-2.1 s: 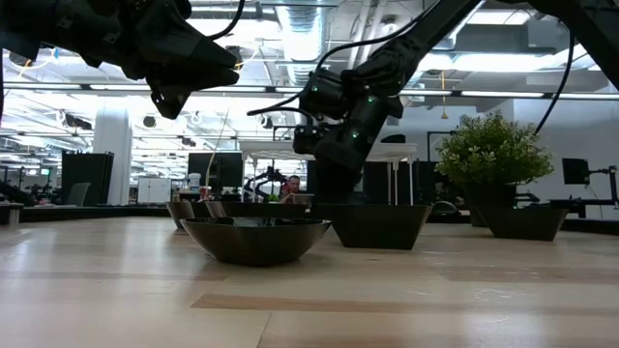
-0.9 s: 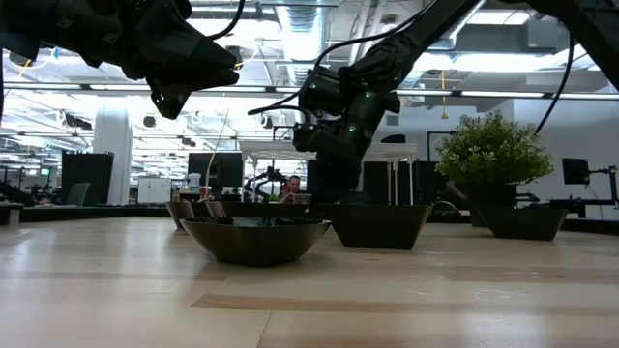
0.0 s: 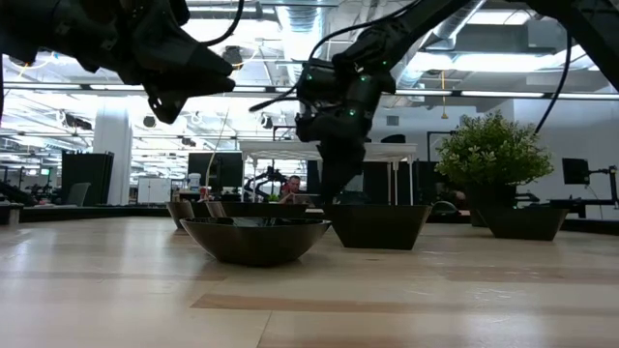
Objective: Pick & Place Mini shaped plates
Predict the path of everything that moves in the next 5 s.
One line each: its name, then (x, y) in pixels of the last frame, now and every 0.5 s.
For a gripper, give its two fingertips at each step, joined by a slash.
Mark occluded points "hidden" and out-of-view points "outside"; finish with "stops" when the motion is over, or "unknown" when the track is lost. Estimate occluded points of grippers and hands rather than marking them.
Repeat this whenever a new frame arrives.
robot's left gripper: (236, 99)/(233, 87) (236, 97)/(233, 85) (238, 91)/(235, 79) (239, 88)/(236, 76) (247, 86)/(246, 75) (251, 86)/(249, 75) stops
robot's right gripper: (321, 202)/(324, 204) (332, 203)/(332, 205) (315, 172)/(317, 175) (333, 179)/(336, 183) (362, 135)/(368, 143) (330, 160)/(336, 165) (321, 196)/(329, 199) (320, 205)/(331, 208) stops

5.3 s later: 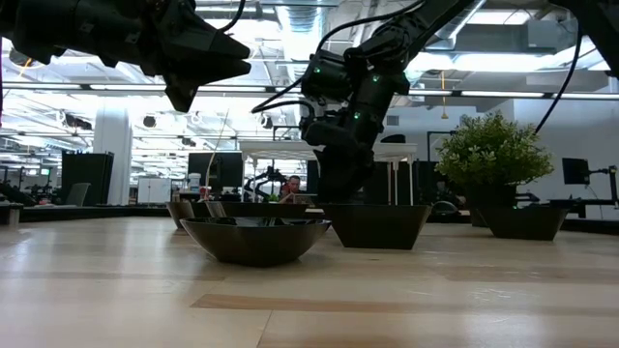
robot's right gripper: (319, 209)/(330, 212) (319, 210)/(330, 213) (319, 209)/(330, 212) (318, 209)/(329, 212) (318, 210)/(326, 212) (319, 210)/(325, 212) (323, 220)/(329, 222) (316, 211)/(322, 216) (311, 199)/(322, 209) (321, 215)/(334, 223) (314, 211)/(325, 219)

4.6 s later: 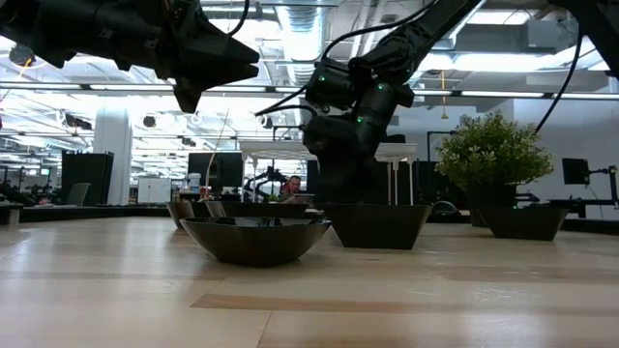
small black scalloped bowl: (296, 217) (296, 217) (296, 217) (296, 217) (295, 217) (294, 217) (293, 217) (286, 208) (292, 199) (316, 161) (340, 108)
robot's right gripper: (317, 212)/(329, 221) (315, 212)/(324, 219) (315, 213)/(321, 217) (312, 227)/(318, 232) (307, 213)/(313, 219) (305, 215)/(311, 220) (305, 216)/(309, 219) (307, 217)/(307, 218) (315, 208)/(315, 208) (340, 163)/(340, 163) (361, 109)/(361, 109)

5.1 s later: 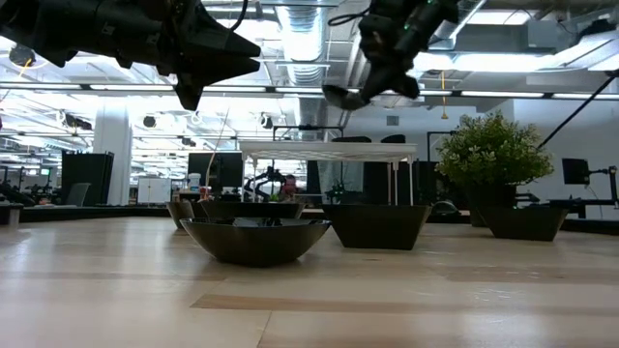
small black scalloped bowl: (345, 98) (349, 106) (348, 125) (350, 128) (350, 131) (351, 140) stops
robot's left gripper: (260, 77)/(260, 66) (252, 80)/(253, 71) (222, 63)/(222, 54) (225, 70)/(225, 62) (225, 69)/(226, 61) (225, 69)/(226, 61) (227, 59)/(227, 51) (227, 54)/(227, 44) (232, 69)/(232, 59) (232, 64)/(231, 54) (232, 62)/(231, 53)
robot's right gripper: (363, 100)/(363, 100) (365, 109)/(365, 109) (366, 125)/(366, 125) (365, 125)/(365, 125) (366, 126)/(366, 127) (368, 116)/(372, 119) (372, 44)/(374, 49) (421, 100)/(422, 105) (433, 103)/(425, 108) (403, 126)/(385, 119) (381, 170)/(352, 154)

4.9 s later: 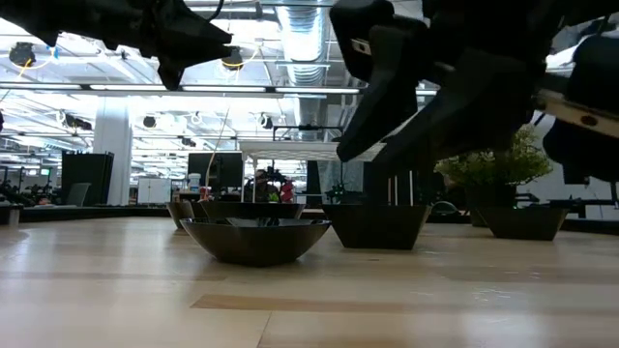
small black scalloped bowl: (255, 241) (255, 241) (255, 241) (255, 241) (255, 241) (255, 241) (255, 241) (255, 241) (261, 232) (266, 225) (288, 188)
robot's left gripper: (232, 63)/(231, 53) (232, 60)/(232, 50) (233, 59)/(232, 48) (233, 56)/(232, 46) (233, 56)/(232, 45) (234, 53)/(233, 43) stops
robot's right gripper: (373, 168)/(347, 153) (372, 198)/(341, 182) (352, 208)/(326, 193) (348, 215)/(324, 199) (348, 218)/(323, 202) (337, 241)/(313, 223) (335, 234)/(310, 218) (334, 234)/(311, 220) (323, 228)/(322, 228) (326, 227)/(326, 227) (342, 207)/(342, 207)

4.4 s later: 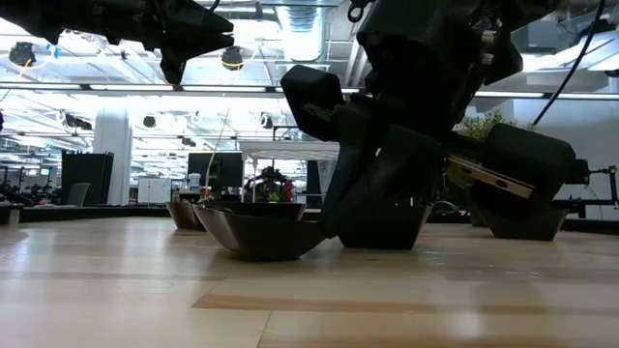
small black scalloped bowl: (261, 233) (284, 195) (306, 157) (330, 118) (341, 97) (349, 97) (350, 118) (351, 130) (350, 129) (352, 131) (353, 134)
robot's left gripper: (234, 52)/(233, 41) (234, 50)/(233, 39) (235, 48)/(234, 37) (235, 45)/(234, 34) (235, 45)/(234, 34) (235, 44)/(234, 33) (235, 43)/(234, 32) (236, 41)/(234, 30) stops
robot's right gripper: (327, 230)/(326, 229) (336, 208)/(336, 208) (360, 181)/(360, 181) (392, 107)/(392, 107) (363, 95)/(363, 95) (366, 99)/(366, 99) (367, 119)/(367, 119) (368, 129)/(368, 129) stops

